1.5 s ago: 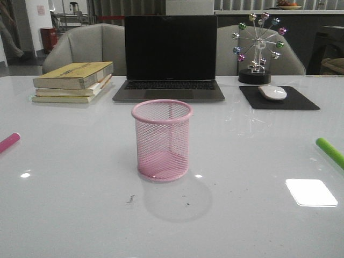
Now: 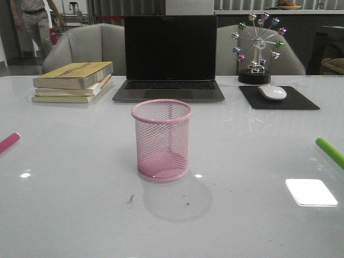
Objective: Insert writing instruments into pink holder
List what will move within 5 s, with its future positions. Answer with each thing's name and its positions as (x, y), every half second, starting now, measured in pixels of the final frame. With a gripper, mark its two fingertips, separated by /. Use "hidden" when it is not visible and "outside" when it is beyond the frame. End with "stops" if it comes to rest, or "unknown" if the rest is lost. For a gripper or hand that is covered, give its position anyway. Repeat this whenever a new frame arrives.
green highlighter pen: (332, 154) (332, 154) (332, 154) (326, 145) (296, 102) (228, 44) (176, 70) (165, 112) (160, 131) stops
robot's right gripper: outside (341, 139)/outside (312, 150)/(342, 150) (317, 156)/(335, 156) (302, 113)/(319, 112) outside (160, 39)/(177, 38) (153, 67)/(178, 64) outside outside outside

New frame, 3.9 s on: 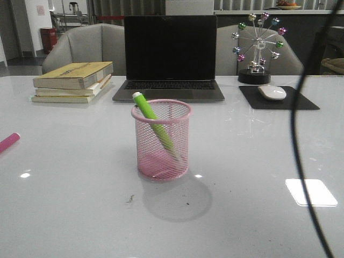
pink highlighter pen: (8, 144) (8, 144) (8, 144) (8, 144) (8, 144) (6, 144) (4, 135) (3, 107) (25, 18) (102, 49) (101, 58)
robot's left gripper: outside outside outside outside outside/(19, 139) outside/(20, 146) outside/(13, 147) (2, 105)/(13, 105) outside (119, 13)/(129, 13) (118, 26)/(129, 27)

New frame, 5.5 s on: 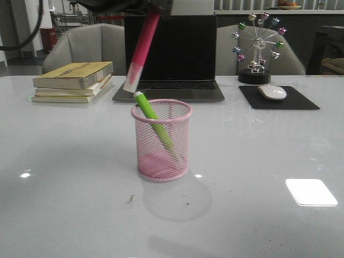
pink highlighter pen: (144, 45) (174, 76) (171, 101) (168, 126) (167, 131) stops
robot's left gripper: (158, 9)/(171, 8) (184, 43)/(197, 44) (179, 66)/(199, 70) (172, 34)/(197, 38) outside outside outside outside outside outside outside

